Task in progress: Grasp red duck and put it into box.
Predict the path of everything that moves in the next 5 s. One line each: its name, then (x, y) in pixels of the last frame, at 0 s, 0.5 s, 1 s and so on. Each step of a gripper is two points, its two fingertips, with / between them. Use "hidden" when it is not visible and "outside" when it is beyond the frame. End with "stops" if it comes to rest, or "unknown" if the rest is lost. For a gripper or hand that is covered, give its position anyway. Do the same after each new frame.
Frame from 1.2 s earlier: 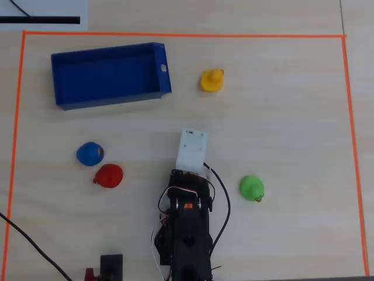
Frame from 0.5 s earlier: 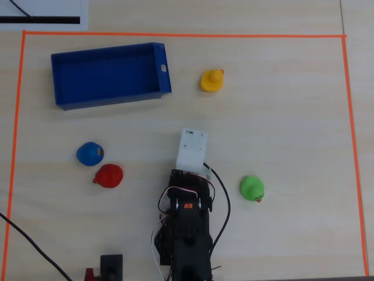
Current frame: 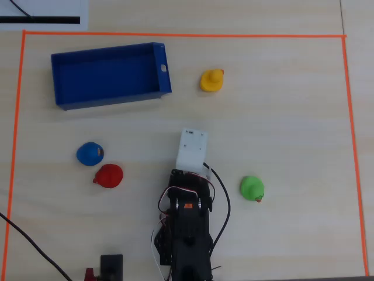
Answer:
red rubber duck: (109, 176) (109, 176) (109, 176) (109, 176) (109, 176) (109, 176) (109, 176) (109, 176) (109, 175) (111, 169) (116, 135)
gripper: (187, 173)/(184, 172) (184, 173)/(181, 172) (188, 173)/(172, 169) (166, 156)/(136, 153) (131, 172)/(101, 171) (112, 184)/(81, 186) (106, 178)/(75, 180) (110, 176)/(80, 178) (112, 177)/(83, 178) (113, 173)/(107, 173) (115, 123)/(110, 122)

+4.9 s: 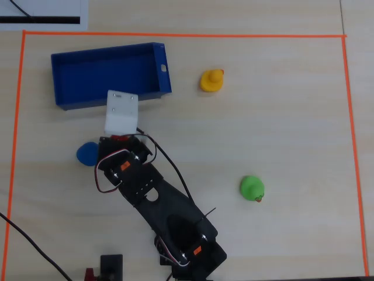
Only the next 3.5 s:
red rubber duck: (120, 146) (101, 93) (103, 70) (111, 76) (116, 80) stops
gripper: (115, 141)/(110, 140) (96, 91)/(92, 90) (100, 72)/(96, 70) (120, 78)/(101, 71) (161, 109)/(161, 109) (179, 154)/(179, 154) (182, 172)/(182, 172) (183, 172)/(180, 172)

